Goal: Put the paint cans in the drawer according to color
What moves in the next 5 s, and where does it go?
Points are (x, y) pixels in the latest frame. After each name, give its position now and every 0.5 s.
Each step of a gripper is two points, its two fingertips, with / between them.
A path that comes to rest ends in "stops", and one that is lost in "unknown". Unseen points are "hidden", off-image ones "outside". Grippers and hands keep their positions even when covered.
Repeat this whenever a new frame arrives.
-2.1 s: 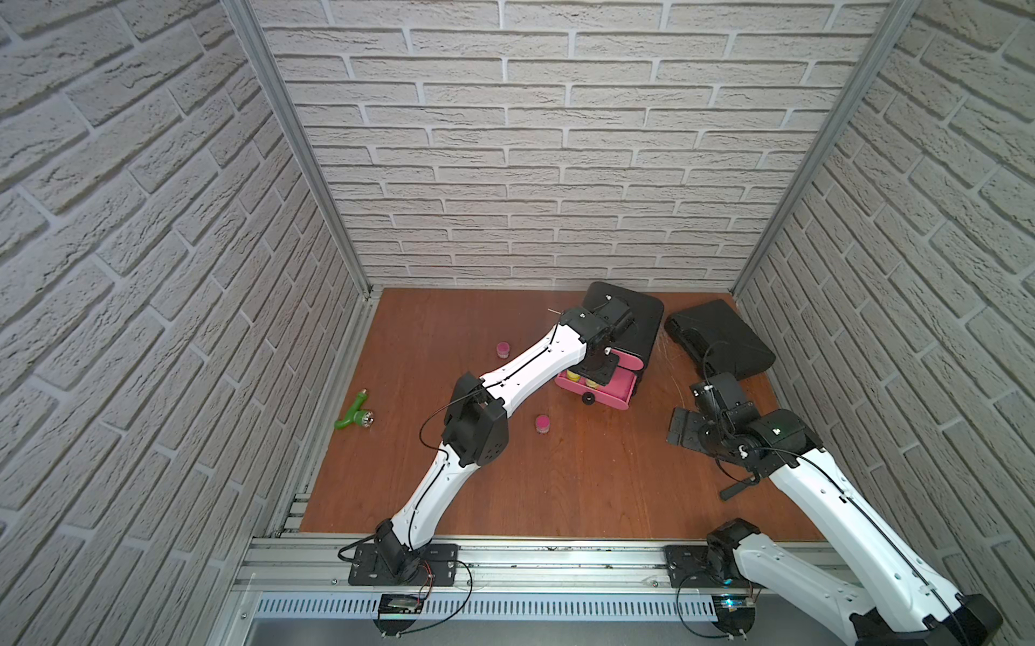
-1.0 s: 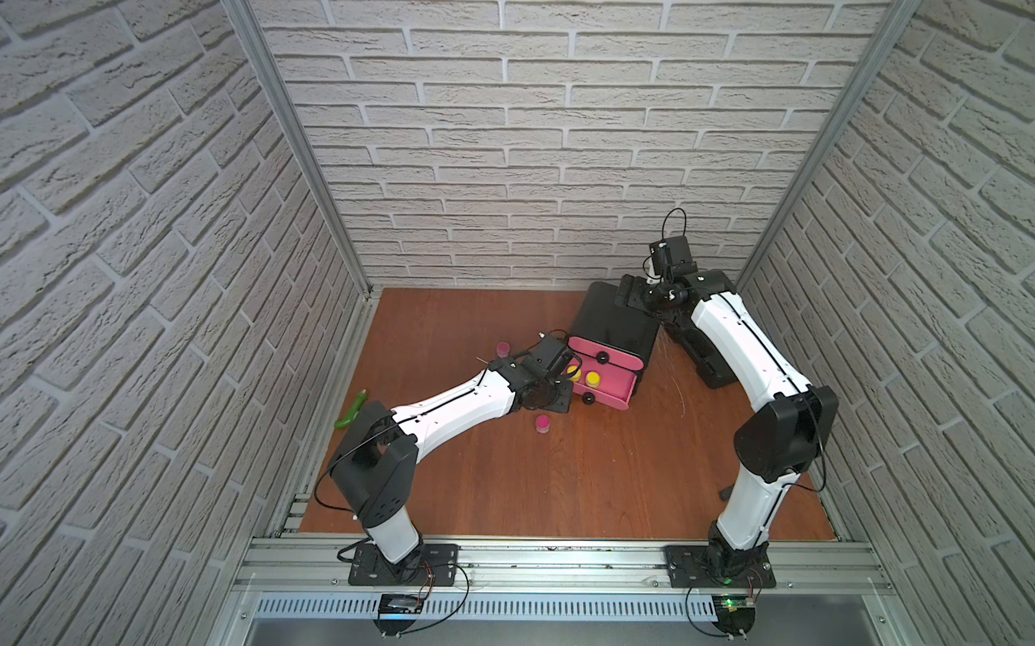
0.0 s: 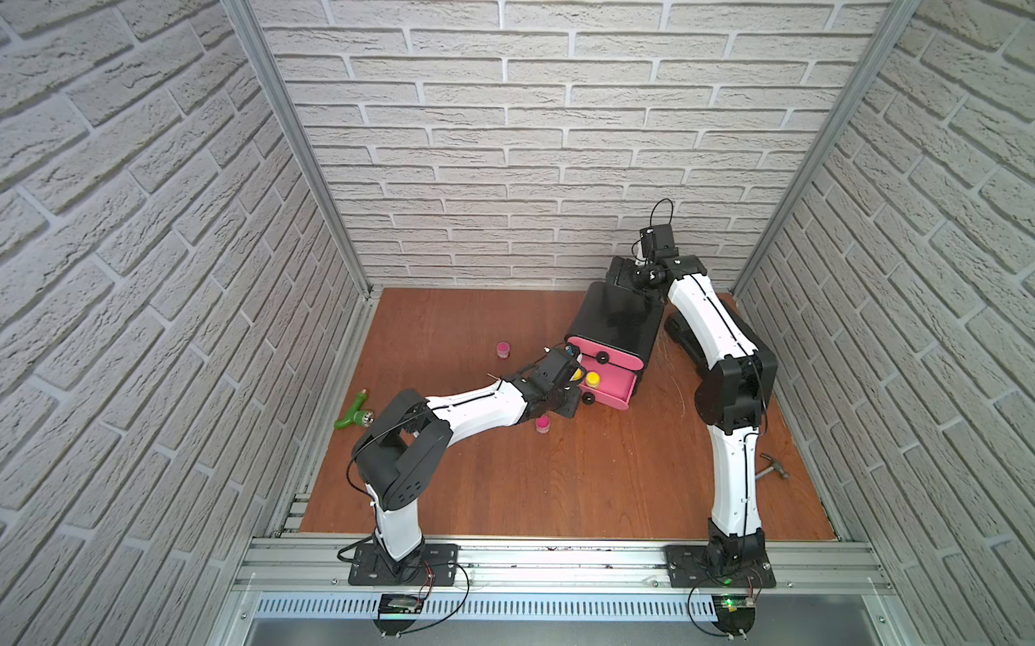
pink drawer with black knob: (598, 381) (601, 375) (603, 367) stops
robot's left gripper: (570, 393)/(574, 395) (573, 386)/(576, 388) (581, 368)/(583, 369) (580, 361)/(585, 363) (564, 375)/(579, 374) (577, 387)/(589, 381) (587, 389)/(601, 383) (590, 386)/(602, 382) (586, 385)/(600, 380) stops

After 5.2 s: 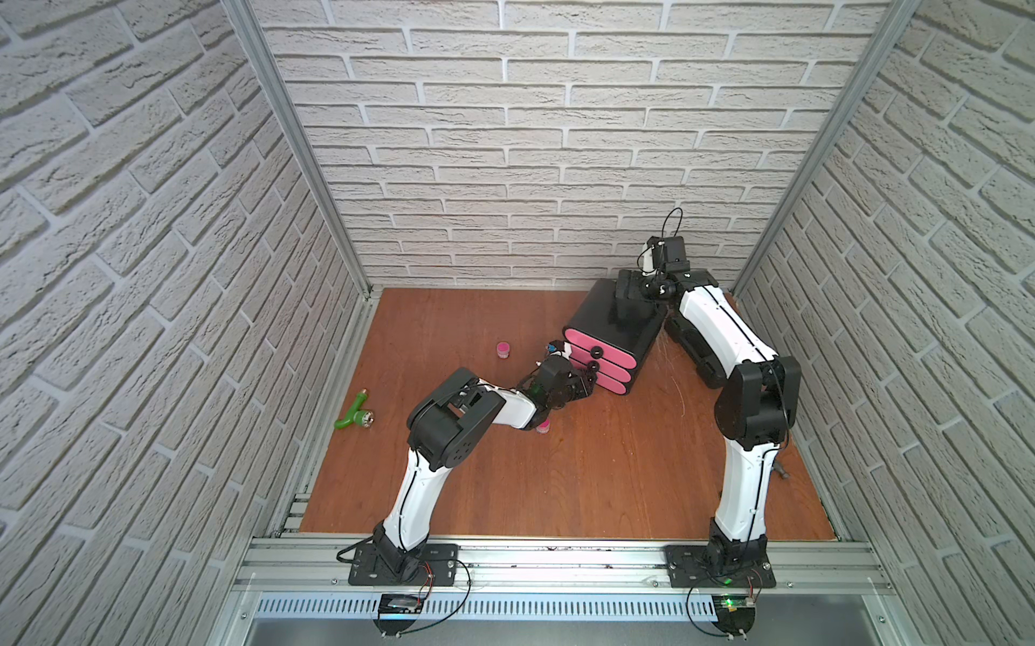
pink drawer with black knob: (600, 376) (595, 381) (588, 387) (582, 389) stops
robot's left gripper: (586, 378)/(595, 376) (583, 388)/(592, 386) (574, 402)/(585, 400) (556, 385)/(577, 382) (522, 412)/(539, 416) (530, 415)/(551, 424) (537, 420)/(552, 427) (539, 414)/(550, 418) (527, 385)/(539, 388) (548, 364)/(559, 367) (554, 368)/(565, 371)
robot's right gripper: (616, 285)/(649, 291) (617, 286)/(650, 292) (617, 287)/(650, 293) (624, 306)/(660, 311) (648, 319)/(689, 323) (674, 374)/(720, 382) (678, 377)/(725, 385) (678, 374)/(725, 382) (681, 374)/(728, 382) (685, 377)/(732, 386) (689, 379)/(738, 388)

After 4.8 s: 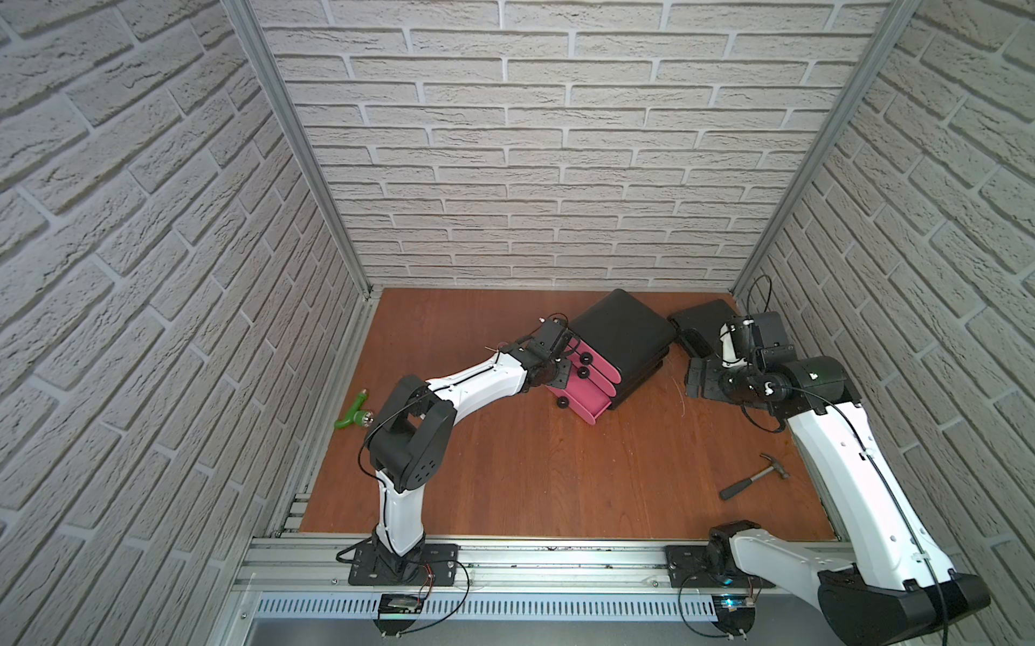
robot's left gripper: (552, 367)/(562, 370) (553, 372)/(567, 376) (536, 349)/(553, 352) (492, 342)/(512, 342) (494, 342)/(512, 342) (499, 342)/(513, 342) (500, 348)/(512, 348) (501, 343)/(512, 343) (545, 357)/(557, 362) (577, 375)/(588, 381) (582, 376)/(593, 383)
robot's right gripper: (686, 378)/(734, 386) (694, 380)/(743, 390) (684, 392)/(732, 402) (633, 413)/(673, 411) (577, 416)/(614, 409) (572, 411)/(610, 403) (576, 408)/(614, 401) (587, 405)/(629, 398) (623, 365)/(667, 368) (631, 362)/(674, 367) (643, 369)/(687, 374)

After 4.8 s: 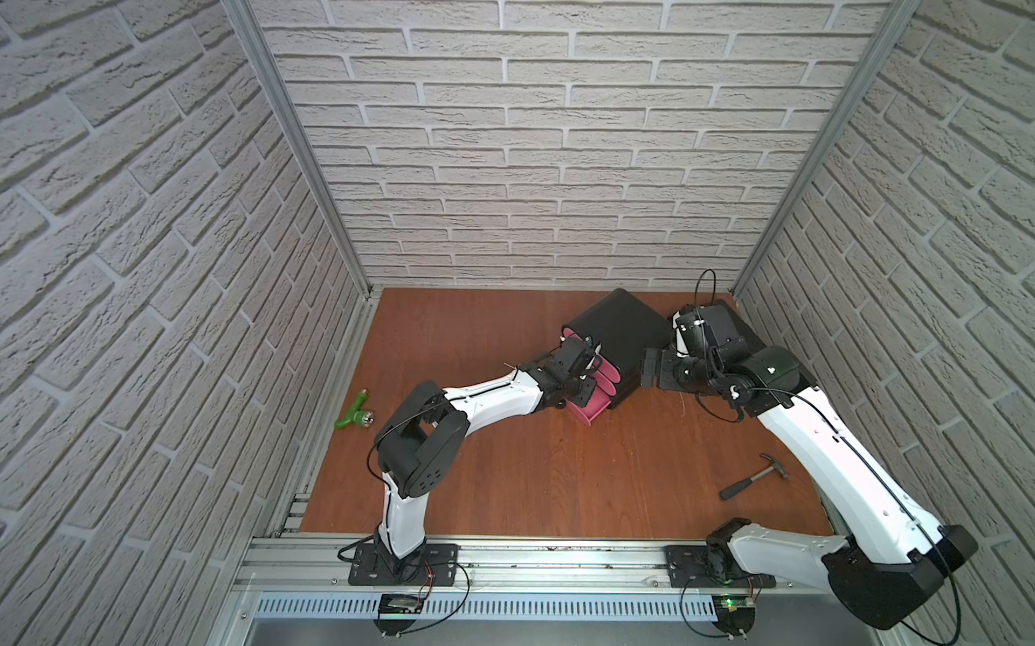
robot's left gripper: (581, 379)/(592, 385) (577, 379)/(588, 385) (556, 370)/(569, 368) (561, 384)/(573, 378) (567, 386)/(577, 380) (569, 390)/(584, 382) (555, 371)/(570, 364) (525, 392)/(533, 388) (535, 403)/(537, 402) (550, 389)/(551, 389) (566, 370)/(567, 370)
robot's right gripper: (639, 365)/(684, 371) (644, 370)/(689, 376) (646, 375)/(691, 381) (656, 383)/(701, 389) (659, 387)/(705, 392) (658, 387)/(704, 392) (647, 368)/(692, 372) (628, 300)/(668, 308) (625, 289)/(661, 298) (620, 297)/(655, 304) (621, 302)/(656, 307)

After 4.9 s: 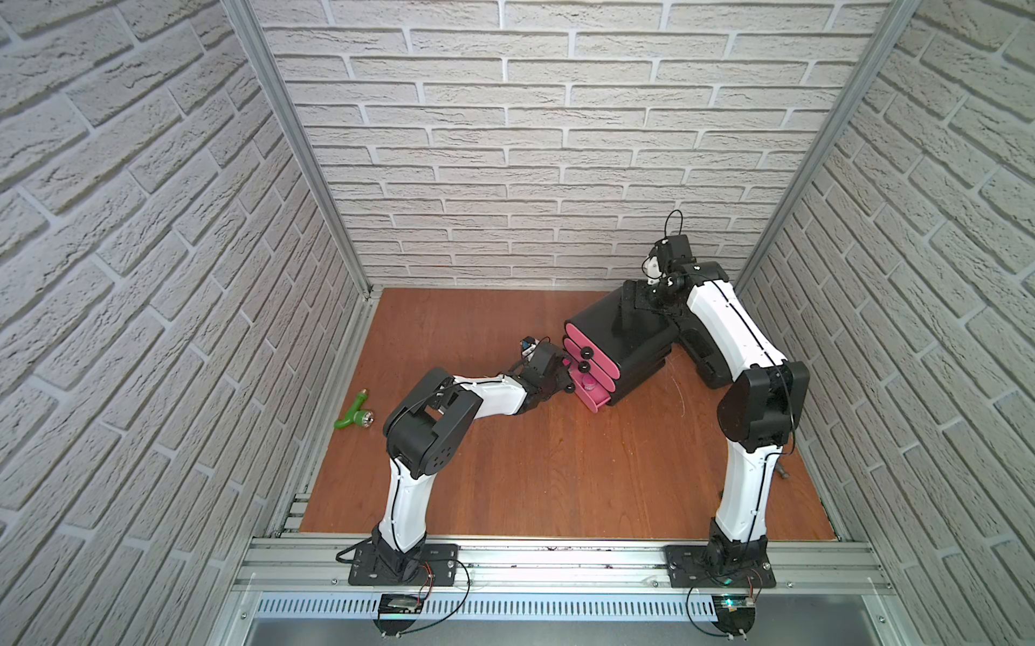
robot's left gripper: (563, 375)/(563, 374) (572, 365)/(572, 365) (570, 369)/(571, 369) (531, 353)/(544, 347) (453, 367)/(494, 356) (398, 397)/(440, 394) (390, 390)/(429, 390) (399, 378)/(435, 380) stops
robot's right gripper: (621, 300)/(655, 306) (622, 303)/(656, 308) (623, 302)/(657, 307) (667, 288)/(706, 296) (675, 338)/(719, 340) (675, 397)/(717, 399) (650, 379)/(686, 376) (652, 375)/(687, 372) (658, 370)/(695, 369) stops

